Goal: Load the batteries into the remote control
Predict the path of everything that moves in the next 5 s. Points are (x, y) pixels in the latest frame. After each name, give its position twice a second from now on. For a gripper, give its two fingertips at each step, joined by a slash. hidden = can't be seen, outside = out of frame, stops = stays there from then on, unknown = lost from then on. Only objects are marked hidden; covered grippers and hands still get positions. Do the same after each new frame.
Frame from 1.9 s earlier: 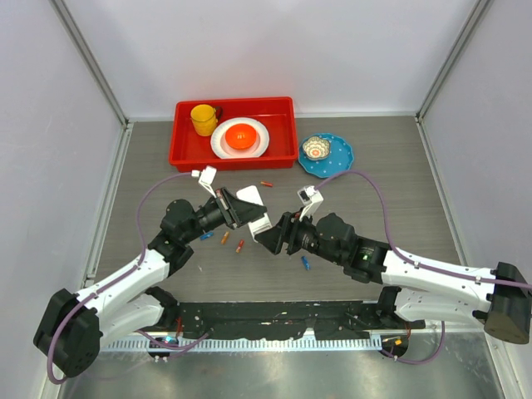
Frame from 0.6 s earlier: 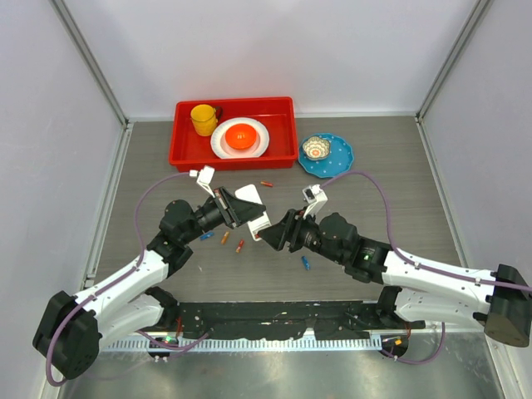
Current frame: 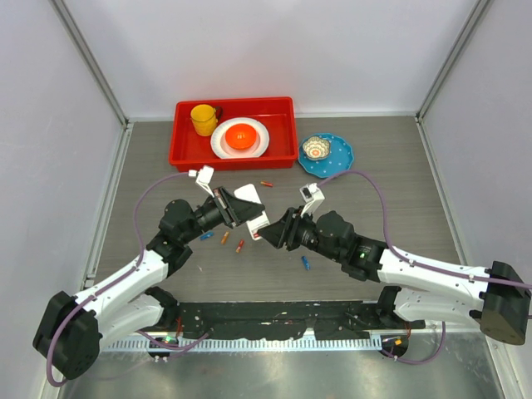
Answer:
white remote control: (253, 212) (253, 213) (252, 215) (248, 217) (244, 219) (240, 221) (236, 223) (232, 225) (229, 227) (229, 224) (229, 221)
red-orange battery: (260, 234) (261, 234) (259, 235) (256, 238) (252, 240) (249, 242) (245, 244) (242, 246) (239, 247) (239, 244) (239, 241)
robot's left gripper: (262, 206)/(264, 206) (262, 207)/(264, 207) (259, 207)/(260, 208) (254, 226)/(254, 227) (253, 228)/(253, 229) (250, 224)/(251, 224) (241, 222)/(242, 222) (236, 221)/(237, 221) (237, 219)/(238, 218) (237, 212)/(238, 212) (237, 212)/(238, 212)
robot's right gripper: (259, 232)/(266, 230) (259, 229)/(273, 224) (292, 214)/(311, 212) (306, 222)/(326, 220) (292, 224)/(310, 221) (299, 242)/(313, 238) (281, 244)/(294, 240) (247, 242)/(265, 231) (242, 250)/(257, 233) (235, 255)/(247, 238) (236, 253)/(245, 238)

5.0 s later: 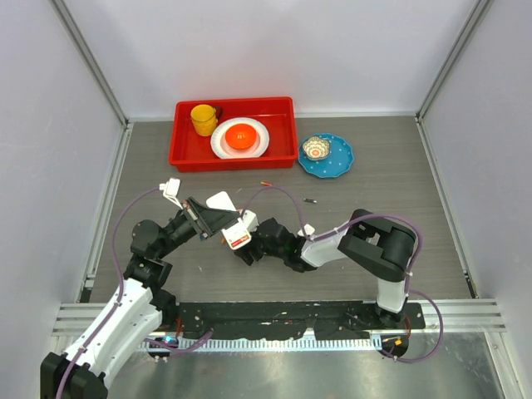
white remote control: (229, 220) (229, 221) (229, 221) (229, 221) (229, 221) (228, 216) (228, 210) (228, 209) (228, 209) (228, 213) (231, 219)
robot's left gripper: (237, 212)/(238, 212) (238, 212)/(238, 212) (238, 213)/(239, 213) (238, 213)/(239, 213) (239, 213)/(239, 213) (238, 211)/(239, 211) (237, 200)/(237, 200) (237, 200)/(237, 200) (237, 200)/(237, 200) (237, 202)/(237, 202) (239, 212)/(239, 212)
robot's right gripper: (235, 252)/(245, 237) (233, 252)/(242, 237) (236, 253)/(245, 239) (238, 251)/(243, 242) (241, 251)/(252, 236) (237, 248)/(248, 230) (229, 247)/(239, 229) (233, 242)/(239, 231) (243, 239)/(252, 229) (269, 226)/(283, 224) (276, 231)/(290, 229)

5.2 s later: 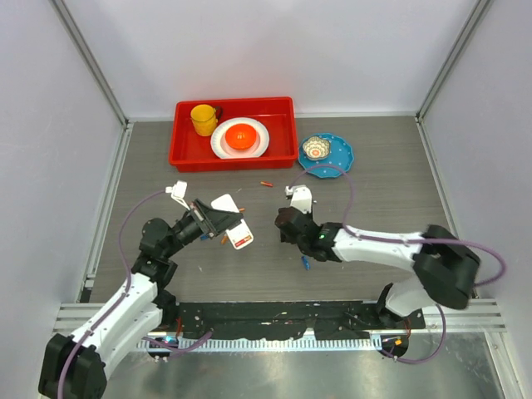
white remote control: (232, 222) (244, 215) (249, 213) (249, 213) (249, 213) (249, 213) (249, 213) (249, 213) (250, 209) (248, 206) (241, 205)
red-orange battery: (243, 241) (256, 233) hidden hidden hidden hidden hidden hidden hidden (261, 222) (254, 220)
robot's left gripper: (240, 214)/(241, 213) (250, 204)/(251, 203) (256, 204)/(257, 203) (257, 203)/(258, 201) (258, 203)/(258, 202) (258, 203)/(258, 202) (258, 203)/(258, 201) (258, 203)/(258, 201) (257, 202)/(258, 201) (252, 196)/(253, 194) (246, 194)/(246, 193)
robot's right gripper: (284, 228)/(299, 226) (289, 212)/(305, 207) (273, 219)/(288, 210) (263, 225)/(277, 215) (261, 226)/(275, 216) (259, 224)/(272, 215) (258, 223)/(272, 213) (256, 224)/(272, 213) (256, 222)/(273, 211) (295, 200)/(316, 196) (307, 202)/(327, 204)

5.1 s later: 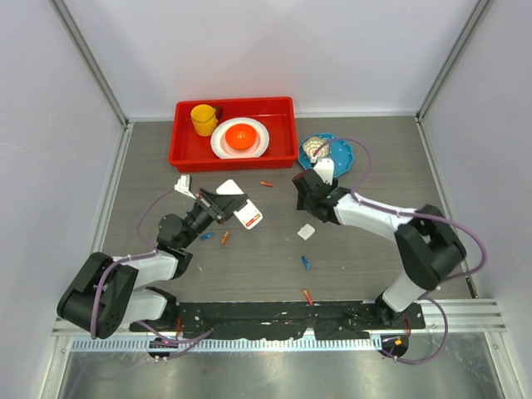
white remote control: (239, 204) (238, 207) (238, 209) (238, 209) (238, 209) (239, 209) (245, 209) stops
robot's left gripper: (246, 196)/(246, 195) (245, 199)/(244, 198) (245, 200)/(245, 199) (245, 200)/(245, 199) (245, 200)/(245, 199) (246, 201)/(246, 200) (253, 204)/(253, 202) (257, 202)/(257, 200) stops
robot's right gripper: (305, 201)/(325, 203) (297, 191)/(317, 193) (301, 196)/(321, 199) (302, 198)/(320, 201) (303, 199)/(317, 201) (306, 199)/(320, 200) (287, 207)/(302, 200) (269, 221)/(282, 211) (262, 220)/(275, 209) (260, 222)/(273, 211) (258, 223)/(270, 212)

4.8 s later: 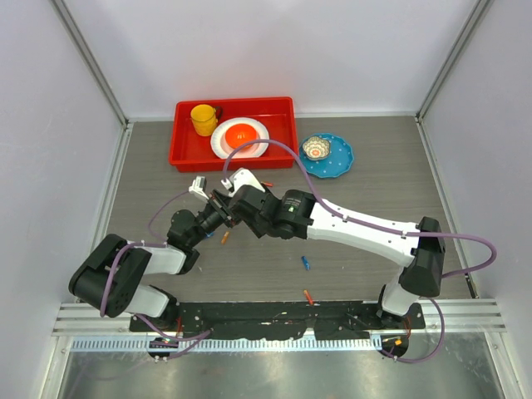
robot's right gripper: (258, 222)/(271, 211) (257, 223)/(269, 212) (255, 224)/(271, 210) (251, 221)/(268, 207) (250, 215)/(270, 201) (278, 218)/(300, 208) (274, 212)/(296, 204) (270, 216)/(291, 207) (270, 215)/(291, 206) (277, 210)/(300, 205) (275, 209)/(288, 214)

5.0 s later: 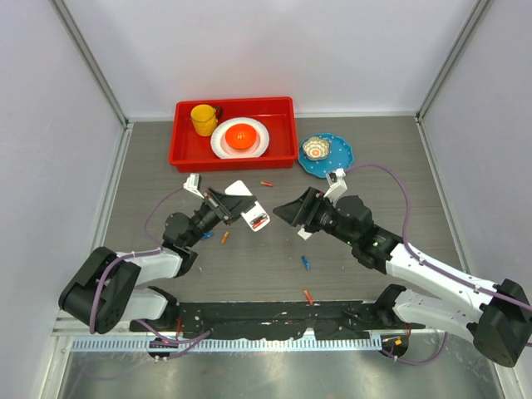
robot's right gripper: (275, 210)/(288, 214) (265, 211)/(273, 215) (265, 210)/(271, 214) (263, 212)/(269, 215) (262, 212)/(267, 215) (261, 212)/(267, 217) (265, 208)/(271, 213) (265, 210)/(271, 214) (265, 210)/(270, 215) (267, 205)/(272, 214) (268, 205)/(267, 215)

